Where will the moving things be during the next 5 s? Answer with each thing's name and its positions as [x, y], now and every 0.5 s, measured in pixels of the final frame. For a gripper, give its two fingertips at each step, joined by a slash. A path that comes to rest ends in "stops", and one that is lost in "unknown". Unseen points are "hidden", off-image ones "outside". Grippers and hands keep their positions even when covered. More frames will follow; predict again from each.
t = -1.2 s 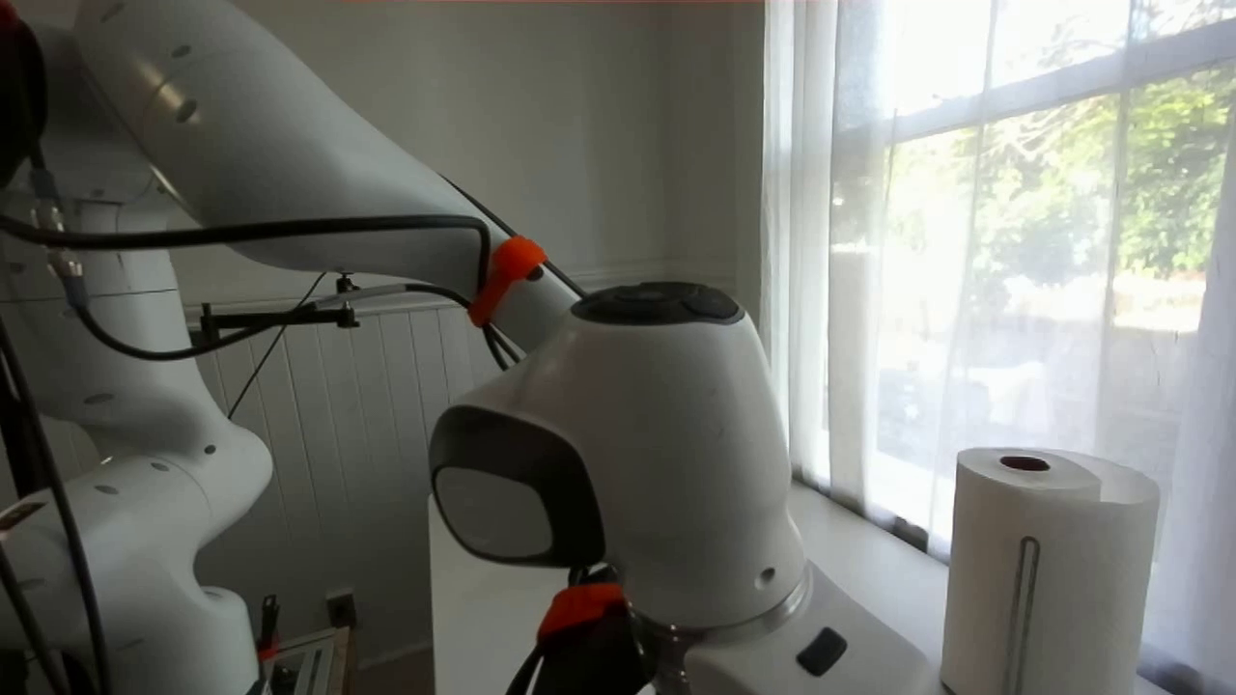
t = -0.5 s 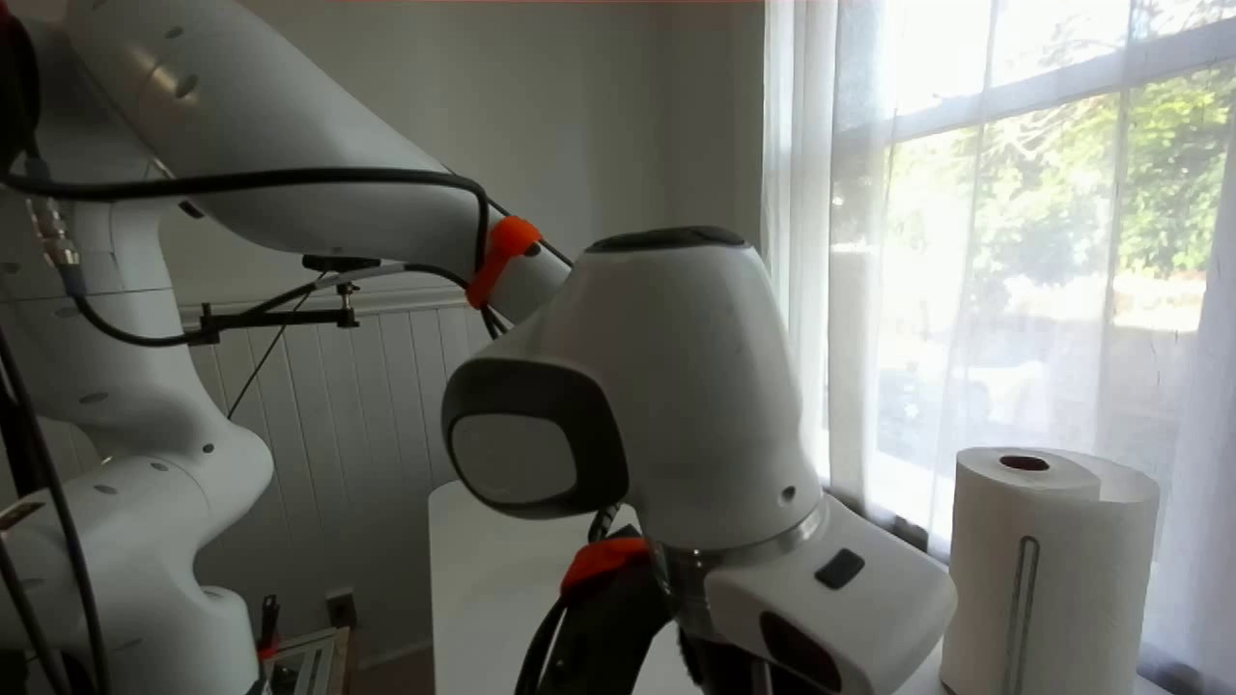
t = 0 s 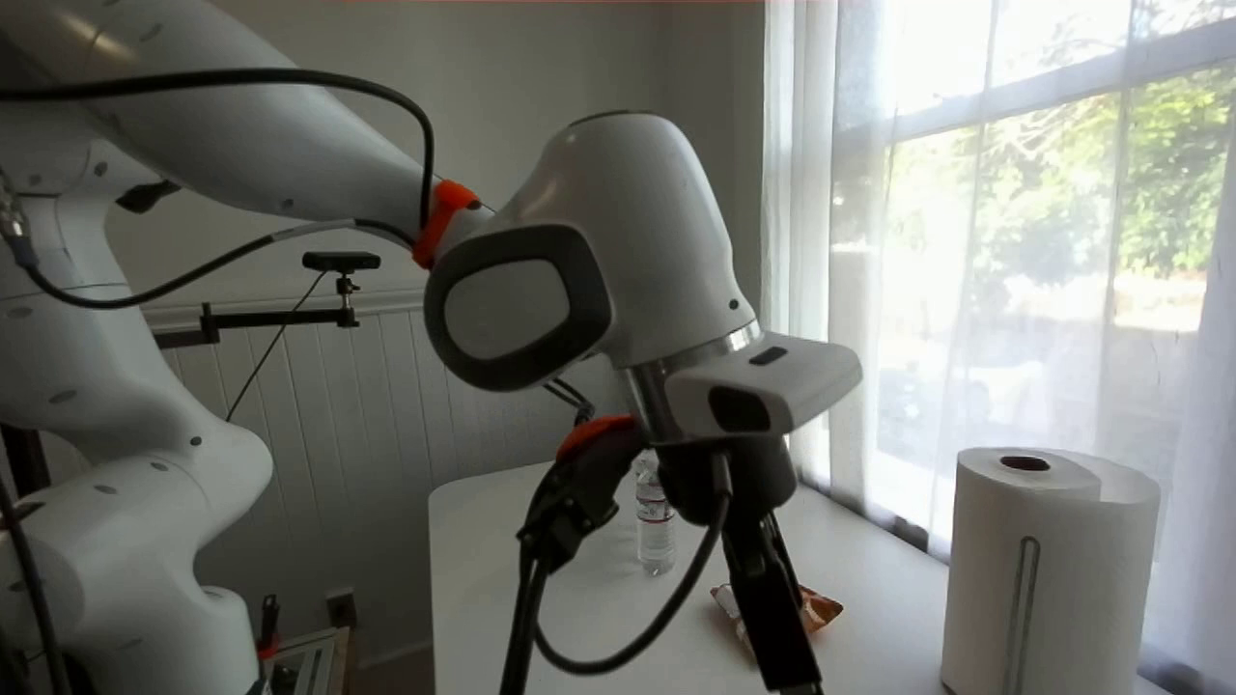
orange snack bag: [776, 616] [776, 616] [776, 616] [776, 616] [776, 616] [778, 617] [777, 614] [776, 608] [744, 617] [720, 624] hidden
gripper: outside/[785, 618] [751, 564]/[729, 516] [749, 576]/[725, 534] [773, 594]/[744, 553] [787, 609]/[755, 571] [787, 623]/[763, 595] [780, 614]/[774, 608] [769, 600]/[768, 599] [742, 594]/[742, 593] [700, 622]/[700, 621] [670, 691]/[669, 690]

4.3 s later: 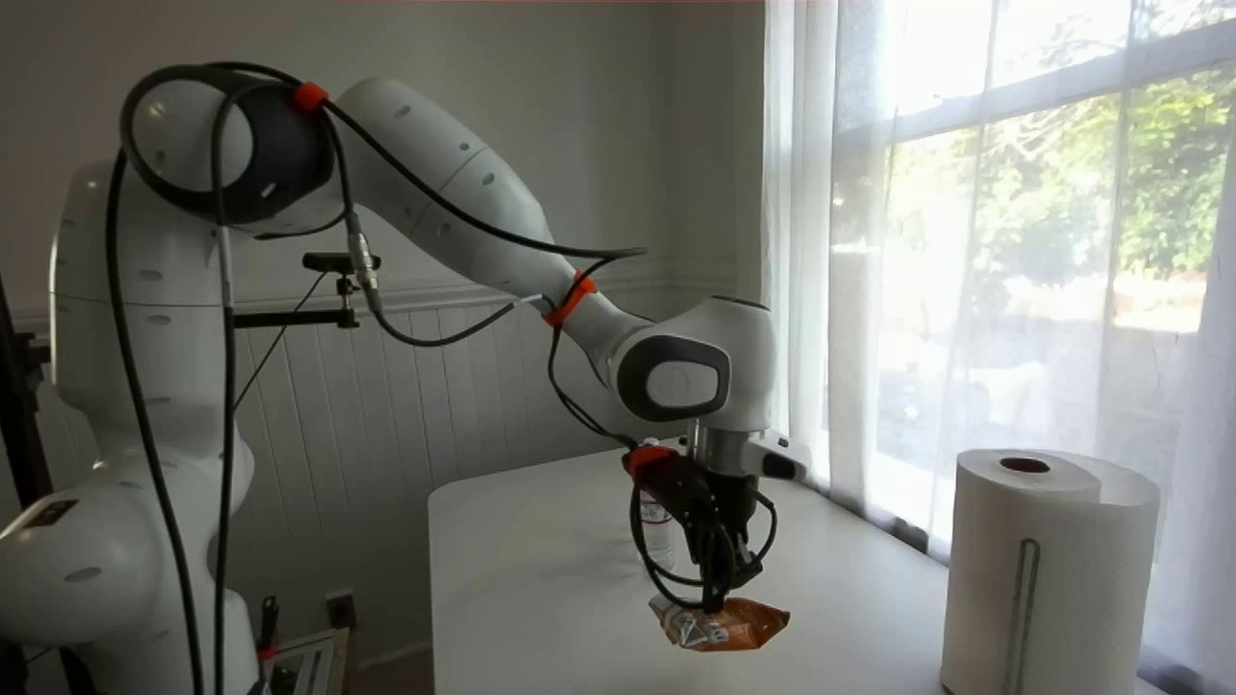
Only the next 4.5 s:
gripper: [714, 608]/[714, 608] [679, 663]/[678, 662] outside outside outside outside outside [743, 678]/[685, 619] [758, 563]/[709, 519] [754, 525]/[724, 476]

